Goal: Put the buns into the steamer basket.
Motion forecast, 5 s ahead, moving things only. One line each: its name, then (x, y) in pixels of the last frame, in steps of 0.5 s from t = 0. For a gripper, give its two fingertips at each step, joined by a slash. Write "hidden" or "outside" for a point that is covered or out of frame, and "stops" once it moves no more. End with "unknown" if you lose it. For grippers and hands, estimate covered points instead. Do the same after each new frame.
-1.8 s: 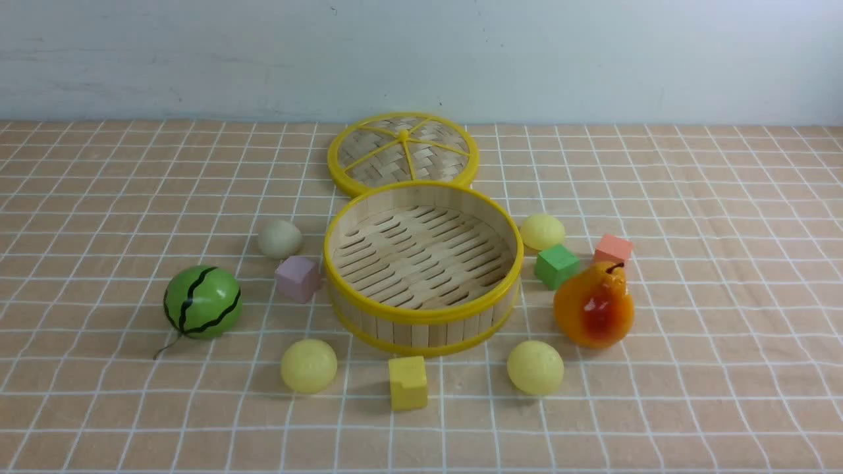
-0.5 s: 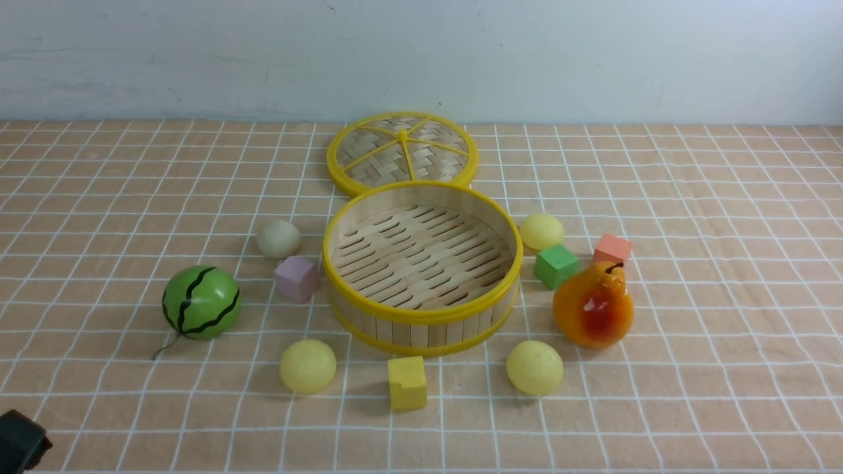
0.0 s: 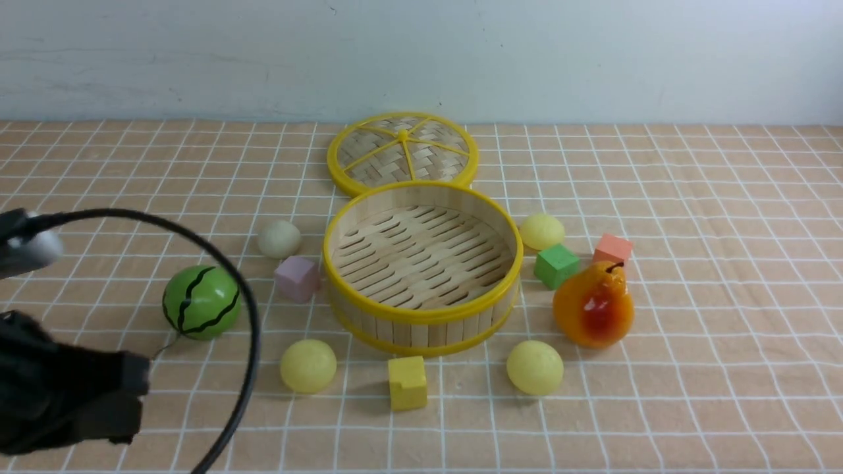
yellow bun: (308, 365) (308, 365) (308, 365) (306, 367) (321, 355) (360, 323) (398, 291) (406, 284) stops
white bun: (278, 238) hidden hidden hidden hidden hidden (278, 238) (278, 238) (278, 238) (275, 233) (315, 190)
robot's left gripper: (117, 422)/(117, 422) (286, 356)/(286, 356) (304, 336)/(332, 344) (307, 350)/(330, 359) (313, 346)/(313, 346) (387, 224)/(387, 224) (386, 256)/(419, 267) (274, 205)/(299, 207) (271, 216)/(297, 219) (277, 220)/(291, 222) (303, 162)/(303, 162)

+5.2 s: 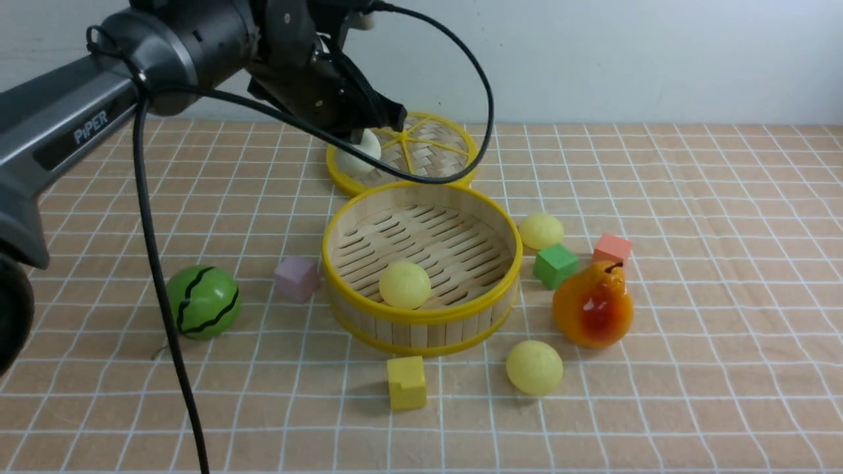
white bun: (357, 151) (372, 225) (375, 236) stops
robot's left gripper: (354, 132)/(354, 132) (369, 212)/(387, 217) (332, 168)/(356, 173) (187, 111)/(187, 111) (66, 393)/(66, 393) (64, 442)/(64, 442) (71, 454)/(71, 454) stops
robot's right gripper: outside outside outside outside outside outside outside outside (730, 388)/(732, 388) (546, 359)/(560, 354) (518, 350)/(542, 342)

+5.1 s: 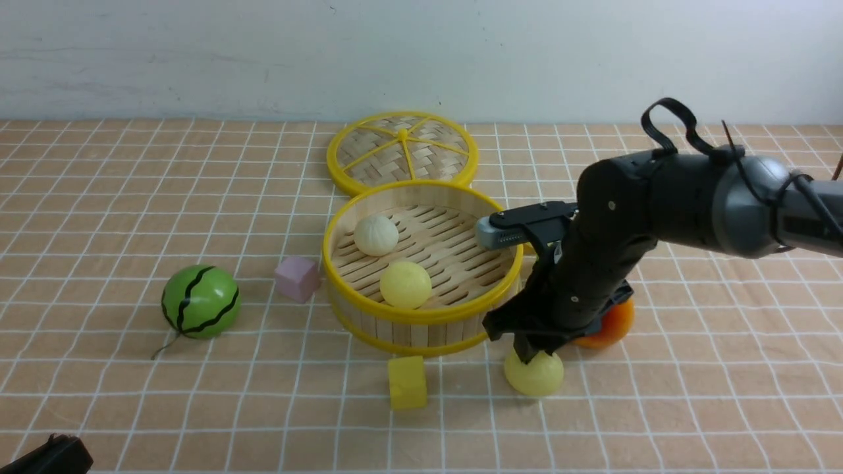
yellow bun: (533, 369) (545, 344) (492, 278) (467, 256) (464, 262) stops
yellow bun: hidden (541, 232) (541, 232) (541, 232) (541, 232) (541, 231) (540, 230) (498, 215) (457, 199) (433, 228) (436, 233)
robot's right gripper: (517, 353)/(541, 345) (537, 328)/(538, 328) (489, 209)/(490, 208) (462, 248)/(477, 244) (538, 157)/(570, 152) (531, 206)/(557, 203) (534, 218)/(559, 216) (549, 208)/(550, 208) (481, 140)/(483, 140) (427, 208)/(441, 205) (475, 161)/(512, 152)

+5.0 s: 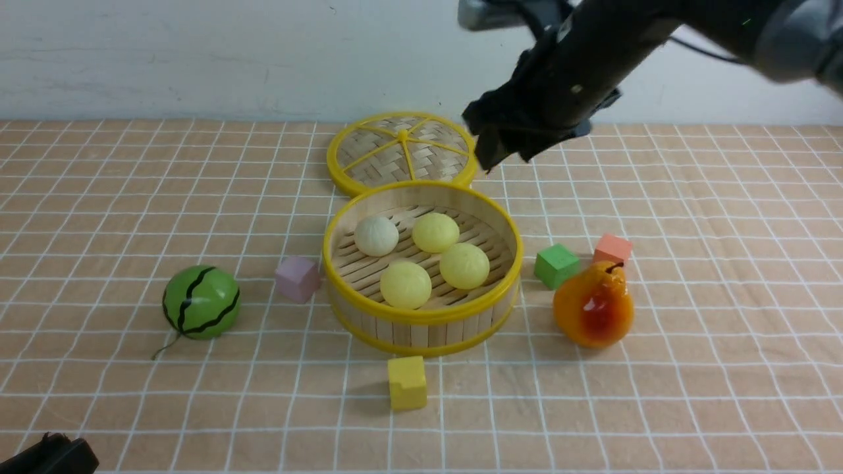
robot's left gripper: (62, 452)/(80, 457) (61, 451)/(81, 457) (61, 451)/(82, 458) (60, 451)/(82, 458) (59, 451)/(82, 458) (58, 451)/(83, 458) (58, 451)/(83, 458) (35, 446)/(62, 451) outside outside outside
robot's right gripper: (475, 161)/(512, 152) (681, 179)/(681, 179) outside outside outside outside stops

